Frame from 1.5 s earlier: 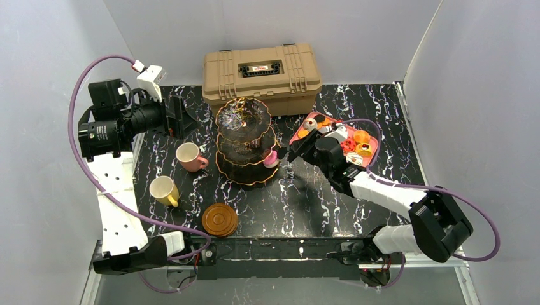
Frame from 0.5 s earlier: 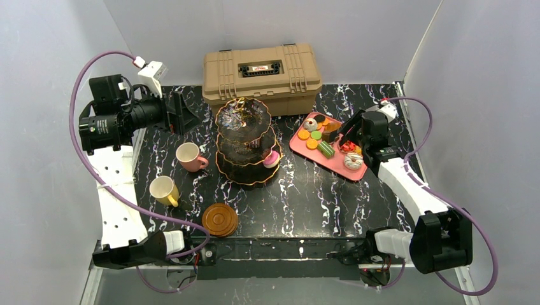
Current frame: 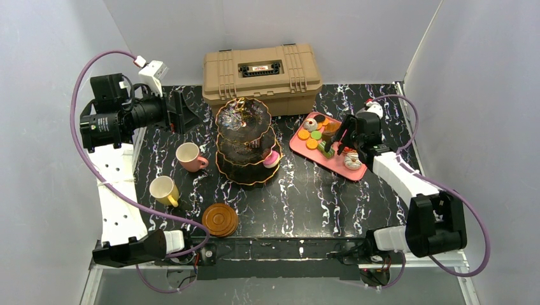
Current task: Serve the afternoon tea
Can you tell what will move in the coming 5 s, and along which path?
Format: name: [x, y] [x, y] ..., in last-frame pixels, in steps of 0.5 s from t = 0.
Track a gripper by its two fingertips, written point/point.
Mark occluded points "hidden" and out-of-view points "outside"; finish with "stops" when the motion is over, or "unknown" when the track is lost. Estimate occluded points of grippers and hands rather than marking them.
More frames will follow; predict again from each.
black-tipped metal tongs: [347, 130] [343, 130] [340, 130] [337, 125] [330, 118] [306, 116] [290, 115] [288, 115] [315, 107] [349, 105] [370, 129]
green roll cake: [326, 149] [324, 149] [322, 149] [316, 143] [303, 135] [282, 136] [269, 138] stops
robot's right gripper: [336, 133]/[350, 138] [332, 134]/[347, 138] [329, 134]/[341, 137] [332, 129]/[343, 132] [315, 117]/[325, 120] [284, 119]/[294, 121] [279, 117]/[289, 120] [277, 114]/[289, 118] [284, 112]/[297, 116] [339, 104]/[353, 113] [365, 127]/[379, 137]

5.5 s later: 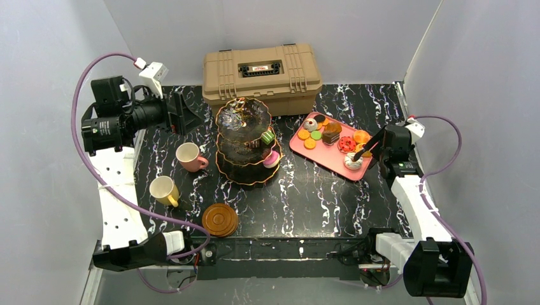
black-tipped metal tongs: [377, 142] [378, 144] [379, 146] [379, 142] [380, 140] [378, 140] [376, 142] [378, 139] [379, 135] [343, 108] [305, 79]
robot's left gripper: [183, 114]/[204, 120] [183, 115]/[204, 121] [183, 115]/[204, 121] [184, 115]/[204, 121] [184, 115]/[205, 121] [183, 113]/[204, 119] [183, 112]/[204, 118] [183, 111]/[204, 118] [183, 110]/[204, 117] [187, 106]/[206, 114] [241, 102]/[255, 133]
robot's right gripper: [371, 142]/[386, 153] [370, 147]/[383, 156] [369, 146]/[381, 154] [369, 143]/[378, 150] [370, 143]/[379, 149] [368, 143]/[381, 150] [368, 144]/[380, 151] [365, 146]/[377, 153] [368, 136]/[378, 142] [349, 112]/[357, 114] [291, 88]/[297, 85]

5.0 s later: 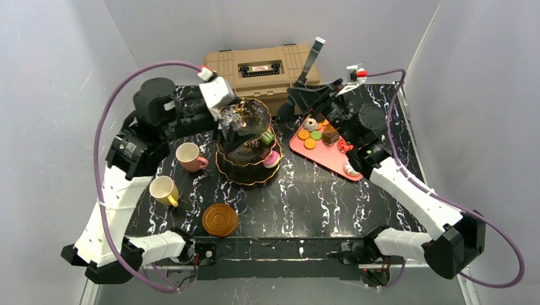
black-tipped metal tongs: [303, 78] [289, 73] [287, 82] [285, 82] [284, 82] [283, 82] [285, 83] [299, 93] [334, 123] [352, 139] [356, 143]
robot's left gripper: [243, 101]/[258, 132] [266, 88]/[284, 118] [268, 88]/[272, 94] [265, 97]/[269, 104] [257, 91]/[262, 98] [258, 92]/[263, 98] [259, 93]/[264, 100] [250, 86]/[271, 118] [212, 81]/[239, 108] [216, 96]/[242, 117] [214, 92]/[240, 110]
robot's right gripper: [289, 87]/[295, 85] [270, 85]/[276, 82] [269, 88]/[275, 86] [268, 84]/[278, 79] [256, 94]/[266, 88] [257, 95]/[267, 88] [261, 89]/[267, 85] [275, 92]/[283, 89] [333, 133]/[344, 133] [344, 140]/[363, 142] [354, 144]/[375, 149]

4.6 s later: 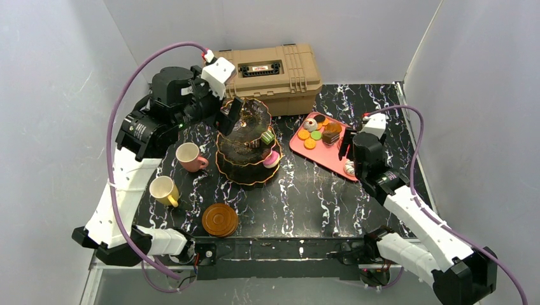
black-tipped metal tongs: [352, 140] [357, 145] [359, 146] [359, 148] [337, 145] [312, 142] [298, 147] [284, 152] [288, 148] [296, 143] [331, 139]
white iced donut: [354, 167] [354, 167] [354, 167] [351, 167] [326, 164] [298, 161] [282, 166] [265, 172] hidden hidden hidden
robot's left gripper: [215, 95]/[241, 115] [214, 91]/[240, 108] [208, 89]/[236, 102] [208, 89]/[235, 102] [205, 88]/[233, 101] [207, 92]/[234, 103] stops
robot's right gripper: [347, 140]/[366, 143] [353, 145]/[375, 150] [353, 143]/[374, 149] [352, 147]/[368, 151] [348, 138]/[357, 140] [298, 146]/[306, 146] [270, 152]/[279, 152] [268, 153]/[279, 153] [269, 152]/[285, 153] [278, 145]/[294, 146] [336, 131]/[353, 139]

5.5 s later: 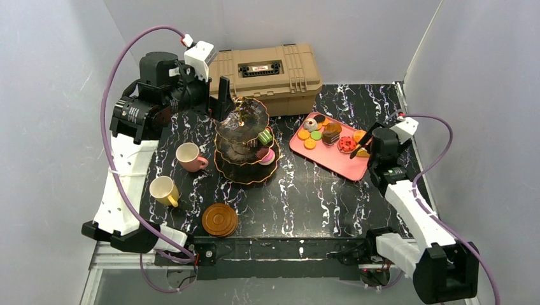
black-tipped metal tongs: [374, 137] [372, 151] [370, 163] [372, 162] [374, 160] [373, 118] [307, 78] [277, 76] [272, 92] [319, 171] [353, 167]
robot's left gripper: [209, 93]/[235, 105] [209, 93]/[235, 105] [211, 98]/[237, 110] [211, 101]/[236, 115] [211, 102]/[236, 116] [237, 119]/[254, 138] [272, 111]/[288, 130] [262, 107]/[278, 126] [255, 106]/[264, 116] [258, 104]/[259, 105] [256, 120]/[259, 125]
robot's right gripper: [371, 134]/[388, 145] [373, 125]/[388, 135] [383, 131]/[395, 140] [363, 145]/[375, 155] [363, 155]/[364, 155] [365, 124]/[365, 124] [295, 87]/[295, 87] [263, 94]/[263, 94] [251, 104]/[268, 100] [280, 94]/[305, 92] [313, 126]/[339, 129]

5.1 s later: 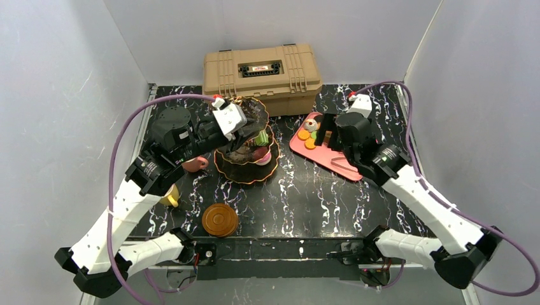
black-tipped metal tongs: [358, 167] [359, 167] [360, 167] [360, 167] [360, 167] [361, 167] [365, 165] [356, 155] [308, 142] [298, 151] [301, 152]
robot's left gripper: [256, 121]/[259, 128] [254, 125]/[259, 136] [253, 127]/[258, 139] [252, 127]/[258, 139] [253, 128]/[259, 140] [252, 128]/[259, 141] [250, 128]/[256, 141] [249, 128]/[257, 144] [252, 119]/[257, 147] [256, 129]/[258, 150] [251, 108]/[256, 131]
robot's right gripper: [318, 132]/[344, 135] [331, 161]/[349, 165] [344, 149]/[356, 155] [374, 153]/[384, 163] [380, 146]/[388, 155] [381, 149]/[387, 156] [385, 152]/[385, 152] [390, 129]/[390, 129] [287, 101]/[287, 101] [272, 116]/[272, 116] [273, 122]/[273, 122]

